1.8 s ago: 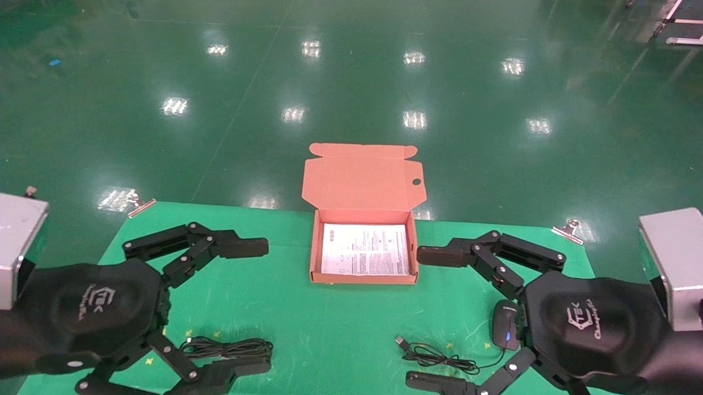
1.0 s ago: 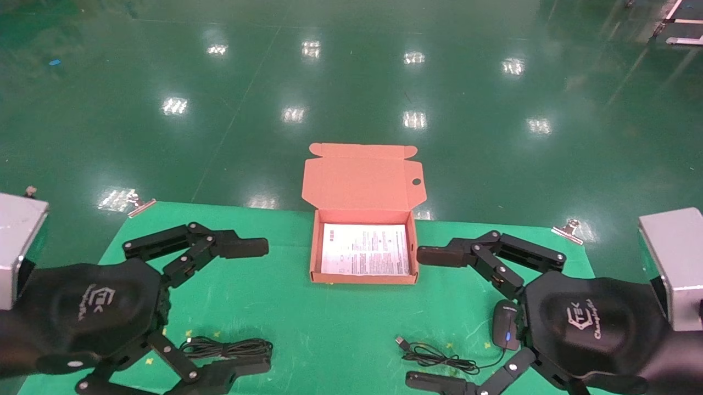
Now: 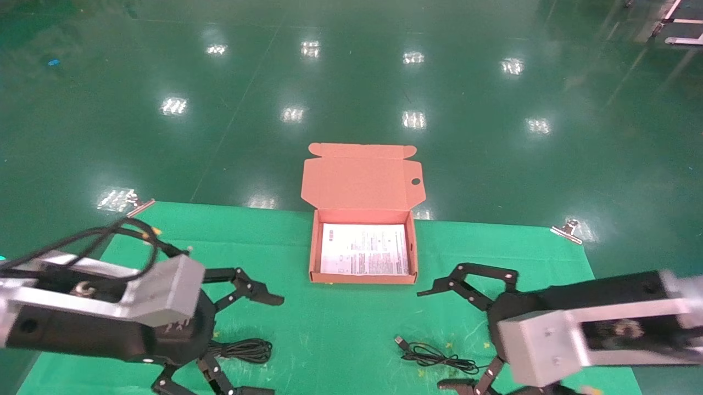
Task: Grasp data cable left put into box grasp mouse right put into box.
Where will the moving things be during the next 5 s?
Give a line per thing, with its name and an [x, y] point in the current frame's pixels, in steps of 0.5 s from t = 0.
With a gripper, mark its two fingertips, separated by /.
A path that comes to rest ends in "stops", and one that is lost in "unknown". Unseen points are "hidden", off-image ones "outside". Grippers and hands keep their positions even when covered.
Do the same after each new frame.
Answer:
bundled black data cable: [225, 349] [225, 349] [225, 349] [225, 349] [225, 349] [225, 349] [226, 348] [228, 335] [234, 273] [239, 210] [242, 190]
black wired mouse: [485, 336] [485, 336] [485, 336] [485, 336] [485, 336] [485, 336] [485, 335] [476, 320] [440, 250] [404, 179] [386, 167]
robot's left gripper: [270, 388]/[280, 311] [237, 390]/[255, 330] [215, 382]/[234, 331] [220, 380]/[231, 333] [218, 375]/[224, 332] [217, 373]/[222, 332] [220, 368]/[224, 338] [223, 359]/[224, 348] [215, 309]/[216, 303] [233, 217]/[233, 211] [255, 160]/[255, 153]
robot's right gripper: [439, 383]/[426, 307] [464, 363]/[439, 310] [469, 372]/[444, 326] [458, 380]/[442, 334] [460, 377]/[446, 333] [462, 371]/[450, 330] [458, 368]/[449, 337] [454, 358]/[450, 346] [464, 279]/[464, 276] [423, 158]/[423, 155] [379, 96]/[380, 93]

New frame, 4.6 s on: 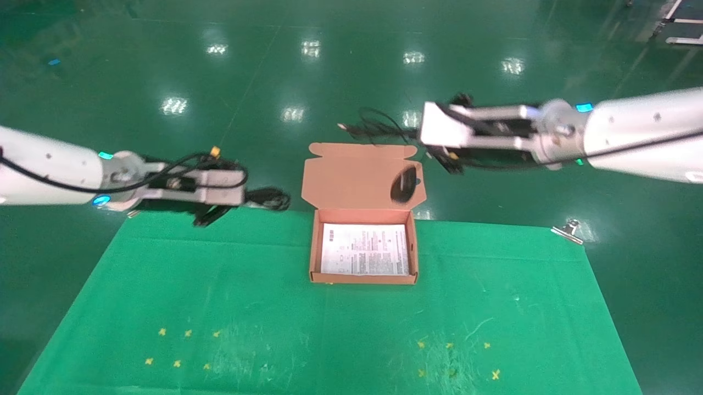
bundled black data cable: [241, 198] [242, 188] [243, 179] [224, 186] [189, 210] [189, 210] [189, 210] [232, 219] [326, 224] [362, 233] [363, 245]
black wired mouse: [397, 165] [383, 167] [370, 170] [357, 187] [335, 227] [335, 244] [344, 249] [357, 251] stops
robot's left gripper: [238, 204]/[239, 198] [258, 151]/[258, 145] [261, 152]/[261, 145] [218, 197]/[218, 192] [183, 220]/[183, 214] [182, 221]/[182, 215] [182, 222]/[182, 216] [207, 226]/[207, 220] [312, 228]/[312, 222] [358, 237]/[358, 232] [346, 236]/[347, 226]
robot's right gripper: [410, 141]/[411, 139] [376, 89]/[376, 86] [370, 98]/[371, 95] [357, 152]/[357, 150] [331, 200]/[332, 198] [362, 230]/[363, 228] [370, 233]/[371, 229] [392, 223]/[395, 216] [470, 200]/[481, 176] [504, 211]/[521, 171] [502, 204]/[520, 163]

